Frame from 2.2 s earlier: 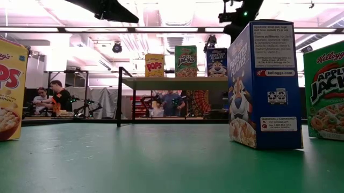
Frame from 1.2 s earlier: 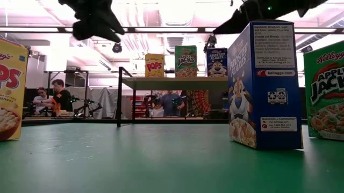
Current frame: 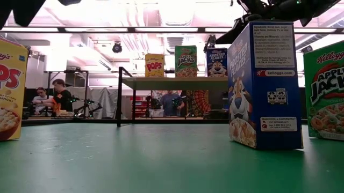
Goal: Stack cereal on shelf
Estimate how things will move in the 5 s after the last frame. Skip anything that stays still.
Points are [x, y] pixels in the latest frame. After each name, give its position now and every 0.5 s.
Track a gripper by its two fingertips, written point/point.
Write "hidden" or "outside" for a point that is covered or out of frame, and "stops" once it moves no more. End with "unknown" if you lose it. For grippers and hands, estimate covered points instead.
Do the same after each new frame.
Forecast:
yellow Corn Pops cereal box: [8, 90] [8, 90] [8, 90] [8, 90] [20, 82] [79, 47] [130, 43] [147, 45] [149, 54] [152, 59] [155, 62]
robot's left gripper: outside/[15, 24] outside/[13, 27] outside/[6, 52] outside/[3, 51] outside/[1, 49] [75, 20]/[75, 8] [140, 29]/[135, 27] [150, 31]/[146, 30] [150, 42]/[148, 41] [151, 48]/[149, 47] [153, 48]/[150, 48]
robot's right gripper: [215, 41]/[215, 41] [215, 41]/[215, 41] [215, 41]/[215, 41] [215, 41]/[215, 41] [215, 41]/[215, 41] [215, 41]/[215, 41] [215, 41]/[215, 41] [215, 43]/[215, 43] [216, 46]/[216, 46] stops

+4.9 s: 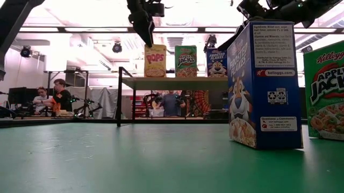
robot's left gripper: [153, 48]/[151, 47] [152, 41]/[150, 40] [157, 40]/[157, 40] [157, 47]/[157, 47] [156, 47]/[156, 47] [155, 45]/[155, 45] [154, 42]/[154, 42] [155, 30]/[155, 30] [153, 63]/[153, 63] [151, 66]/[151, 66] [152, 67]/[152, 67]

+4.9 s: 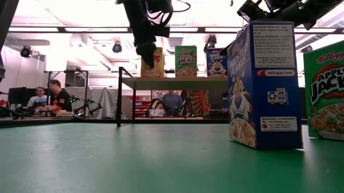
robot's left gripper: [153, 67]/[153, 67] [150, 64]/[150, 64] [138, 40]/[138, 40] [135, 51]/[135, 51] [140, 58]/[140, 58] [139, 57]/[139, 57] [149, 61]/[149, 61] [150, 67]/[150, 67] [152, 66]/[152, 66] [158, 62]/[158, 62] [161, 64]/[161, 64]

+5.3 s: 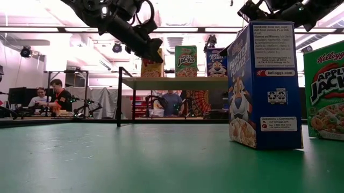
blue Frosted Flakes cereal box: [263, 87] [263, 87] [263, 87] [263, 87] [263, 87] [263, 87] [263, 87] [259, 87] [256, 88] [253, 88] [252, 88]
robot's left gripper: [162, 61]/[162, 61] [163, 46]/[163, 46] [145, 13]/[145, 13] [127, 10]/[127, 10] [126, 13]/[126, 13] [126, 13]/[126, 13] [125, 14]/[125, 14] [126, 11]/[126, 11] [126, 12]/[126, 12] [127, 15]/[127, 15] [128, 16]/[128, 16]
robot's right gripper: [219, 53]/[219, 53] [219, 52]/[219, 52] [216, 41]/[216, 41] outside outside [263, 11]/[263, 11] [255, 34]/[257, 35] [247, 19]/[270, 33] [235, 41]/[266, 54] [228, 46]/[256, 57] [235, 31]/[264, 41]

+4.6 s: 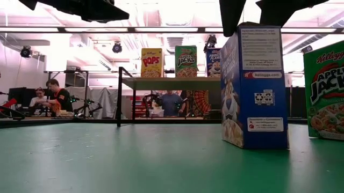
blue Frosted Flakes cereal box: [254, 88] [252, 88] [252, 88] [250, 88] [249, 88] [248, 88] [247, 87] [244, 88] [230, 63] [210, 19] [220, 33]
robot's right gripper: [228, 45]/[257, 56] [234, 31]/[264, 42] [228, 37]/[259, 48] [227, 50]/[257, 59] [230, 57]/[252, 63] [232, 56]/[250, 62] [233, 56]/[247, 62] [233, 55]/[245, 61] [234, 49]/[242, 55] outside/[216, 6] [215, 12]/[215, 15]

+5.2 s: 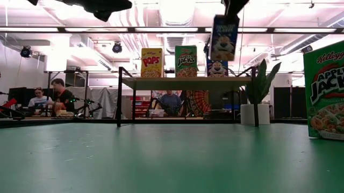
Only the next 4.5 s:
blue Frosted Flakes cereal box: [224, 38] [224, 49] [222, 57] [222, 59] stops
robot's right gripper: [225, 25]/[224, 26] [224, 36]/[222, 37] [222, 47]/[220, 48] [223, 48]/[220, 49] [221, 44]/[219, 45] [225, 34]/[224, 36] [231, 38]/[231, 38] [240, 45]/[240, 45] [233, 50]/[233, 50] [231, 49]/[231, 49]

